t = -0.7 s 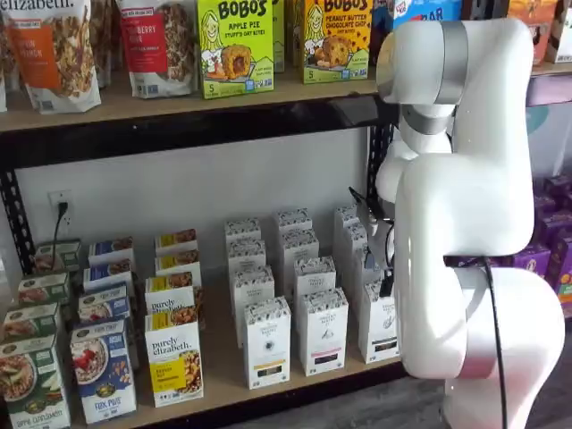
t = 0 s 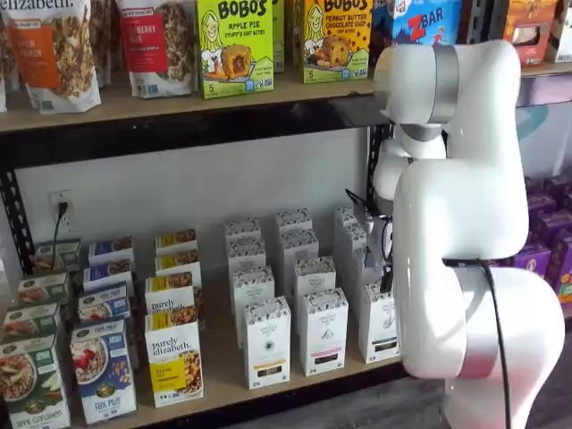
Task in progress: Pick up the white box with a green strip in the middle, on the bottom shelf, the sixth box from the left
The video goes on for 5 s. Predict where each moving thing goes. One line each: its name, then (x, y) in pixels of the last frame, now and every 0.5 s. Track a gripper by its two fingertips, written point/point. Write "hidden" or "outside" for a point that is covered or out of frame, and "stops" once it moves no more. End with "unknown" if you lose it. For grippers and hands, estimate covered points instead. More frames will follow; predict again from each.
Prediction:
gripper: (384, 289)/(370, 267) (384, 295)/(370, 273) (382, 299)/(368, 278) (383, 306)/(369, 285) (384, 310)/(371, 289) (384, 315)/(370, 293) (383, 315)/(371, 296) (383, 313)/(374, 298) (384, 313)/(376, 299) (387, 315)/(378, 299) (389, 312)/(378, 295)

